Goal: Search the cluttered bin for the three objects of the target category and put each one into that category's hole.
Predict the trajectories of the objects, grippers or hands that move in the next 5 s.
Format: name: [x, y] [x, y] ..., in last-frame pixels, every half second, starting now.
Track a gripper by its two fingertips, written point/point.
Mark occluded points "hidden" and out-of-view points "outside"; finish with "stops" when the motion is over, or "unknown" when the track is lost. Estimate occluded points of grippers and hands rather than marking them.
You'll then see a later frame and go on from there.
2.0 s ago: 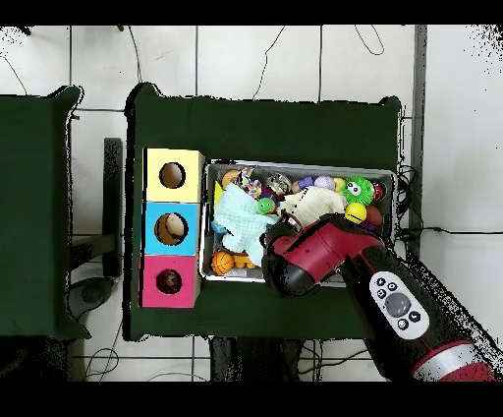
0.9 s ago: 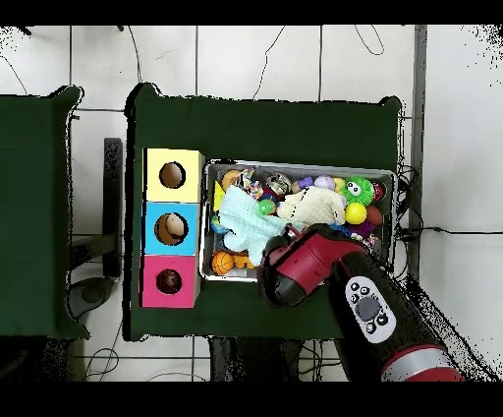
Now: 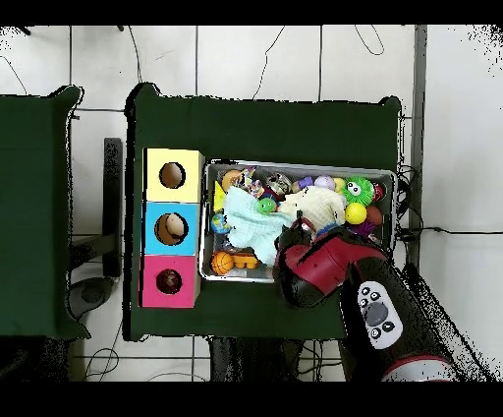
light blue cloth: [256, 224] [259, 222] [263, 219] [268, 214] [270, 212] [271, 212] [274, 214] [283, 220] [283, 222] [278, 216] [278, 212]
cream cloth: [314, 208] [315, 206] [318, 204] [322, 202] [324, 202] [325, 203] [327, 205] [328, 211] [328, 212] [319, 208] [311, 202]
small green toy with face: [266, 205] [269, 202] [273, 195] [277, 190] [277, 188] [277, 188] [279, 189] stops
gripper: [288, 222]/[298, 212] [293, 211]/[303, 202] [296, 204]/[307, 195] [302, 197]/[309, 192] [305, 194]/[305, 194] [306, 194]/[306, 194] [309, 203]/[309, 203] [321, 223]/[321, 223] [321, 225]/[321, 225] [304, 214]/[304, 214] [299, 207]/[299, 207]

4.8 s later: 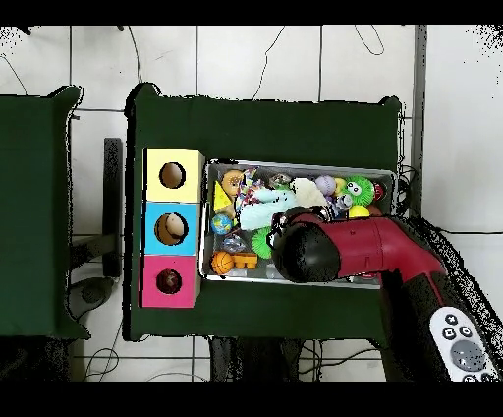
light blue cloth: [275, 213] [283, 210] [292, 210] [297, 214] [301, 218] [306, 225] [313, 234] [316, 237] stops
cream cloth: [310, 203] [314, 201] [322, 201] [328, 204] [334, 208] [340, 214] [349, 222] [354, 224] stops
gripper: [300, 209]/[300, 209] [303, 206]/[303, 206] [317, 208]/[317, 208] [320, 211]/[320, 211] [326, 216]/[326, 216] [335, 225]/[335, 225] [345, 234]/[345, 234] [348, 236]/[348, 236] stops

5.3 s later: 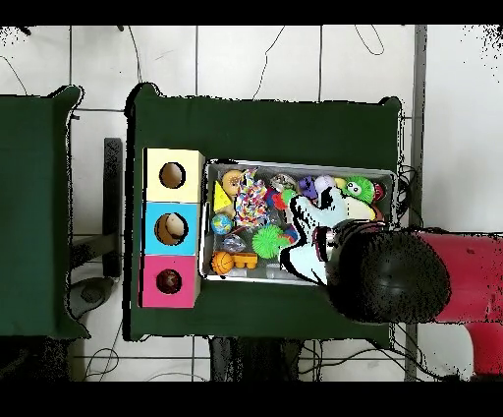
light blue cloth: [317, 234] [312, 232] [312, 232] [312, 232] [306, 234] [289, 237] [267, 229] [249, 216] [244, 210] stops
cream cloth: [354, 221] [347, 219] [347, 219] [347, 219] [341, 221] [324, 223] [301, 216] [280, 203] [272, 199] [271, 199] [268, 197]
gripper: [347, 232]/[347, 232] [342, 231]/[342, 231] [343, 231]/[343, 231] [343, 231]/[343, 231] [336, 233]/[336, 233] [315, 237]/[315, 237] [284, 227]/[284, 227] [265, 211]/[265, 211] [263, 211]/[263, 211] [264, 213]/[264, 213] [256, 208]/[256, 208]

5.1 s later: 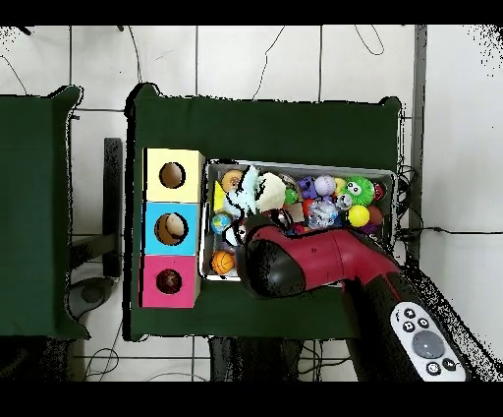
cream cloth: [268, 197] [264, 197] [263, 200] [263, 202] [264, 202] [264, 203] [265, 204] stops
gripper: [256, 208]/[256, 208] [248, 208]/[248, 208] [246, 212]/[246, 212] [249, 216]/[249, 216] [247, 217]/[252, 216] [242, 219]/[257, 214] [253, 214]/[269, 210] [278, 216]/[296, 214] [290, 214]/[308, 212] [293, 219]/[310, 216] [297, 223]/[314, 220]

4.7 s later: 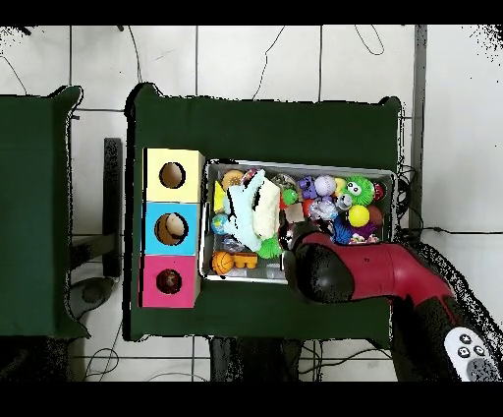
gripper: [294, 220]/[311, 217] [302, 227]/[319, 223] [316, 234]/[333, 231] [330, 237]/[347, 235] [339, 236]/[356, 233] [348, 238]/[365, 235] [346, 246]/[362, 242] [341, 252]/[356, 248] [344, 256]/[359, 252] [351, 255]/[366, 251] [347, 254]/[362, 250]

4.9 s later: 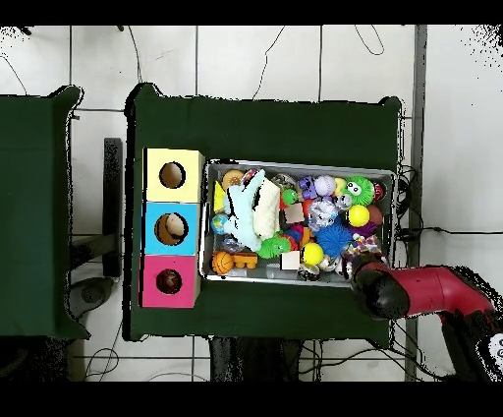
light blue cloth: [244, 212] [244, 212] [244, 212] [243, 212] [239, 212] [234, 211] stops
cream cloth: [266, 208] [266, 208] [265, 208] [264, 209] [259, 209] [252, 209] stops
multicolored patterned cloth: [365, 250] [360, 251] [354, 251] [344, 247] [306, 226] [281, 214] [272, 211] [279, 215] [285, 218] [280, 221] [280, 221]
small green toy with face: [288, 196] [288, 197] [287, 198] [285, 201] [276, 196] [271, 187] [268, 182] stops
blue spiky ball: [333, 238] [330, 237] [326, 234] [317, 229] [292, 222] stops
yellow ball: [312, 253] [309, 253] [307, 253] [304, 253] [288, 251] [297, 244] [305, 241] [305, 242] hidden hidden hidden
pale wooden cube: [291, 260] [288, 261] [285, 261] [283, 262] [273, 265] stops
gripper: [349, 255]/[364, 252] [339, 249]/[353, 246] [335, 245]/[348, 244] [323, 241]/[336, 239] [288, 232]/[301, 227] [257, 214]/[271, 207] [261, 222]/[275, 217] [271, 230]/[285, 225] [288, 234]/[303, 231] [295, 229]/[311, 227] [285, 228]/[301, 225]

